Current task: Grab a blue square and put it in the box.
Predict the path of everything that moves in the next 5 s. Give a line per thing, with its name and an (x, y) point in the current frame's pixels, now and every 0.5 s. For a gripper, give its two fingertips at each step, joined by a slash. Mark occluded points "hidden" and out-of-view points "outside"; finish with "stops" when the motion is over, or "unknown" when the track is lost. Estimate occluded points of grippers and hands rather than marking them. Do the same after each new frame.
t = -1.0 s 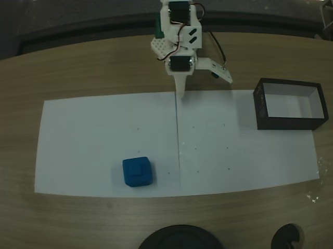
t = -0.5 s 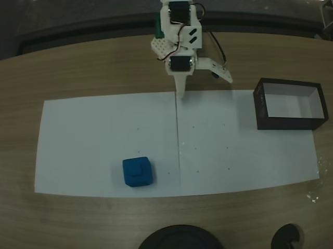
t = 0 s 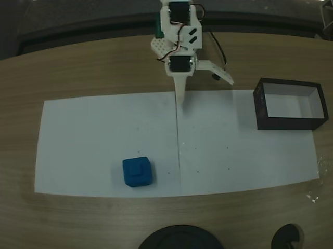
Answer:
blue cube: (137, 172) (137, 172) (137, 172) (138, 171) (147, 162) (190, 131) (262, 79) (300, 67) (315, 82) (311, 91) (302, 98)
white robot gripper: (180, 106)/(180, 103) (177, 123)/(177, 118) (155, 162)/(157, 145) (139, 185)/(140, 162) (151, 176)/(151, 157) (192, 139)/(197, 125) (255, 78)/(273, 74) (289, 63)/(311, 62) (306, 78)/(325, 77) (303, 86)/(323, 85) (301, 86)/(324, 87)

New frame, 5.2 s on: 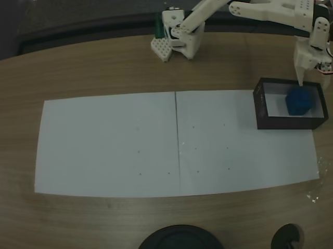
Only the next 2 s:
white robot gripper: (301, 86)/(325, 88) (302, 57)/(308, 56) (215, 40)/(217, 38) (169, 51)/(170, 49) (175, 84)/(176, 81)

